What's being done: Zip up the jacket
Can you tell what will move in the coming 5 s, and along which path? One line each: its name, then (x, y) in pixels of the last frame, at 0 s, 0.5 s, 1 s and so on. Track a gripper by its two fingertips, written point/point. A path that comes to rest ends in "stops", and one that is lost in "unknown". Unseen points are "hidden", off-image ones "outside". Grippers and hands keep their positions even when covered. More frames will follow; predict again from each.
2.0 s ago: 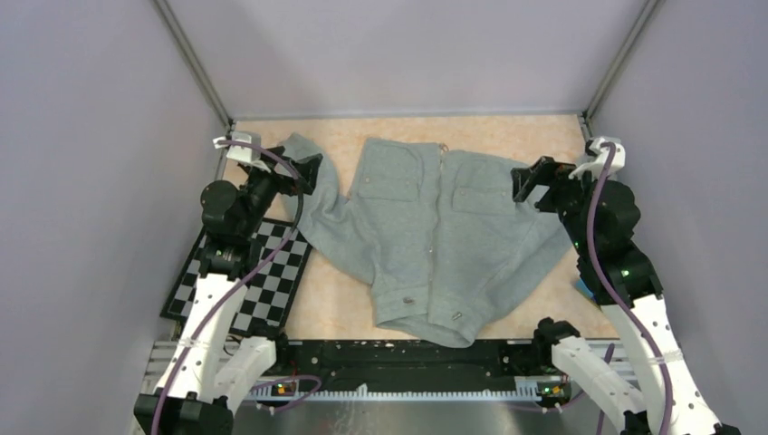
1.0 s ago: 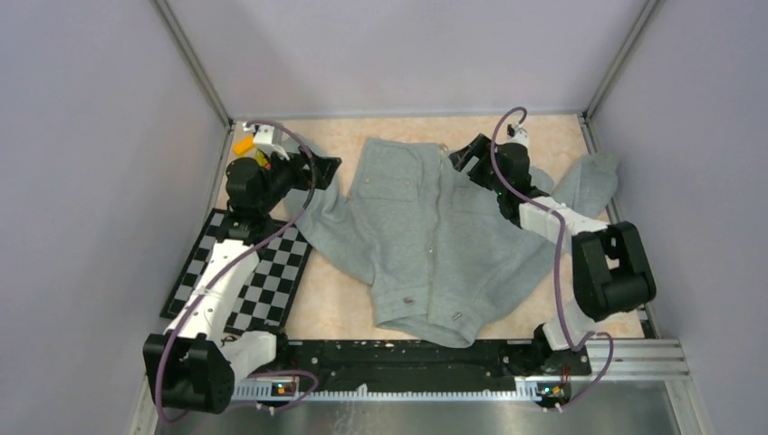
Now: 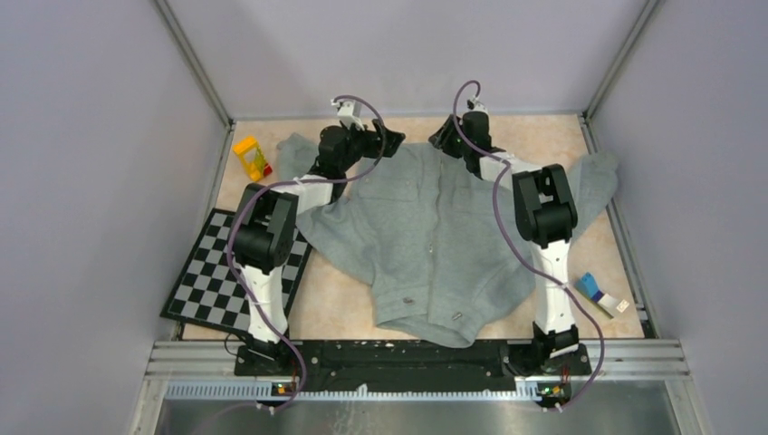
robot's left gripper: (382, 133)/(404, 135) (385, 138)/(408, 142) (384, 139)/(407, 142) (398, 134)/(418, 138) (409, 146)/(422, 146) (414, 151)/(424, 151) (418, 151)/(427, 150) (427, 155)/(427, 155) (413, 163)/(413, 163) stops
robot's right gripper: (431, 140)/(440, 144) (433, 146)/(445, 151) (426, 149)/(436, 149) (428, 153)/(428, 153) (429, 147)/(429, 147) (427, 140)/(427, 140) (422, 141)/(422, 141) (422, 146)/(424, 147) (416, 142)/(432, 147) (406, 149)/(419, 151) (396, 141)/(404, 141)

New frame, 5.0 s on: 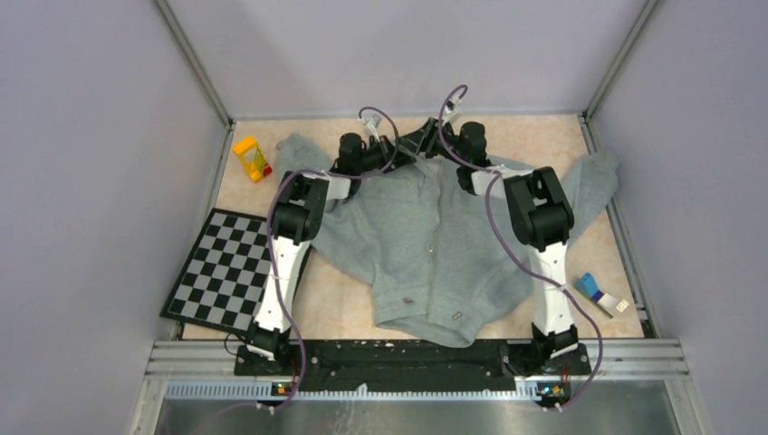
robot's left gripper: (414, 160)/(414, 160) (413, 159)/(413, 159) (414, 158)/(414, 158) (414, 159)/(414, 159) (414, 158)/(414, 158) (412, 161)/(413, 160) (395, 156)/(401, 155) (406, 147)/(412, 148) (406, 139)/(410, 138) stops
robot's right gripper: (396, 140)/(404, 140) (416, 138)/(418, 138) (414, 149)/(418, 150) (410, 151)/(414, 151) (410, 150)/(411, 150) (411, 154)/(411, 154) (416, 141)/(416, 141) stops

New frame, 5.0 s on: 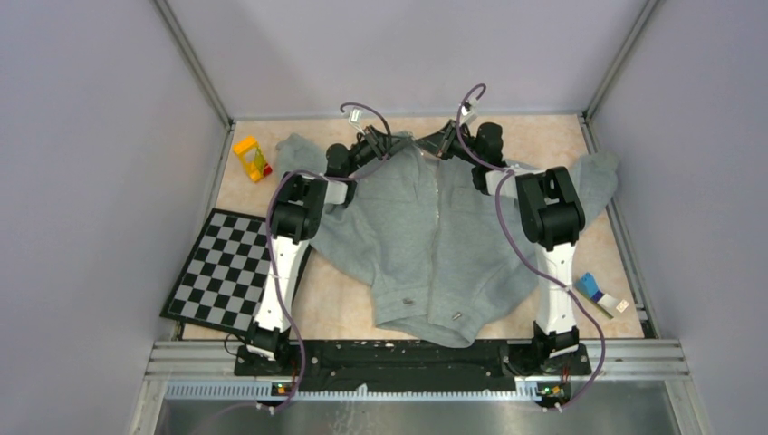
robot's left gripper: (410, 139)/(411, 139) (411, 140)/(411, 140) (410, 152)/(410, 152) (411, 151)/(411, 151) (411, 152)/(411, 152) (411, 152)/(411, 152) (411, 152)/(411, 152) (412, 153)/(412, 153) (413, 150)/(413, 150) (418, 151)/(418, 151) (420, 154)/(420, 154)
robot's right gripper: (414, 142)/(414, 142) (415, 144)/(415, 144) (434, 156)/(450, 160) (438, 151)/(450, 152) (437, 157)/(450, 157) (438, 151)/(450, 151) (441, 156)/(451, 157) (444, 154)/(445, 154) (445, 153)/(445, 153) (433, 155)/(433, 155) (431, 157)/(431, 157)

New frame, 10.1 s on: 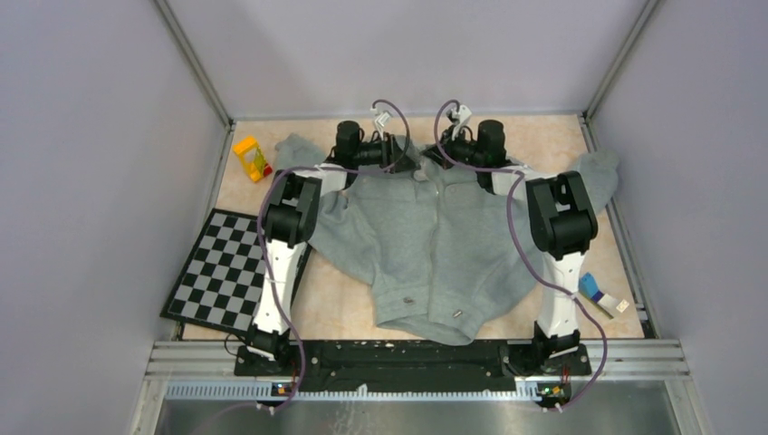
robot's left gripper: (415, 163)/(419, 166) (406, 103)/(414, 110) (405, 148)/(409, 150) (411, 156)/(415, 158) (418, 155)/(420, 157) stops

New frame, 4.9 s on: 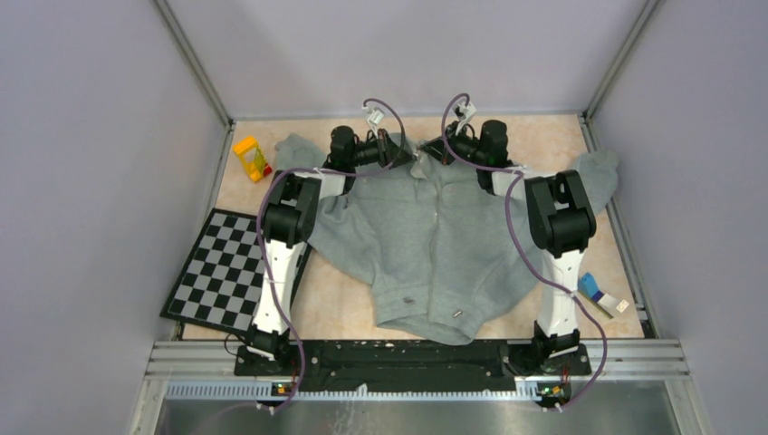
robot's left gripper: (417, 158)/(417, 158) (415, 159)/(416, 159) (416, 159)/(416, 159) (416, 158)/(417, 159) (420, 157)/(420, 157) (419, 155)/(419, 155) (428, 172)/(428, 172) (429, 212)/(429, 212) (420, 283)/(420, 283) (421, 198)/(442, 197) (414, 163)/(435, 166)
robot's right gripper: (421, 146)/(421, 146) (421, 146)/(421, 146) (421, 146)/(421, 146) (421, 146)/(421, 146) (420, 146)/(420, 146) (422, 144)/(422, 144) (426, 141)/(426, 141) (437, 128)/(437, 128) (445, 116)/(445, 116) (443, 122)/(443, 122) (439, 126)/(439, 126)

